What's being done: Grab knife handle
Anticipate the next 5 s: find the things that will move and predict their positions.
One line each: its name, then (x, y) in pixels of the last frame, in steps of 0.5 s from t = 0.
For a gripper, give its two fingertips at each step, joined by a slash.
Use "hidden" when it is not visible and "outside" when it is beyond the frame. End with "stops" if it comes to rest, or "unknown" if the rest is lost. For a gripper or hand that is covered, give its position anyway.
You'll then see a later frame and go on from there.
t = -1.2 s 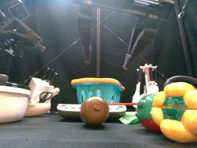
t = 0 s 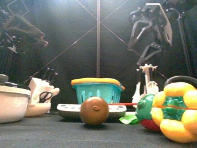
red toy knife: (115, 104) (115, 104) (115, 104) (115, 104) (115, 104) (115, 104) (115, 104) (112, 99) (107, 85) (108, 74) (110, 67)
left gripper: (44, 35)/(47, 44) (52, 40)/(54, 47) (56, 41)/(56, 48) (52, 40)/(53, 46) (51, 41)/(52, 47) (51, 42)/(52, 48) (51, 42)/(52, 48) (51, 42)/(52, 49) (51, 43)/(51, 49) (49, 44)/(50, 50) (48, 46)/(50, 52)
right gripper: (129, 49)/(138, 64) (129, 67)/(135, 82) (128, 83)/(133, 97) (125, 95)/(131, 108) (126, 96)/(131, 109) (127, 100)/(131, 109) (128, 103)/(131, 109) (130, 106)/(132, 110) (121, 91)/(123, 94) (121, 79)/(123, 82) (123, 71)/(125, 74)

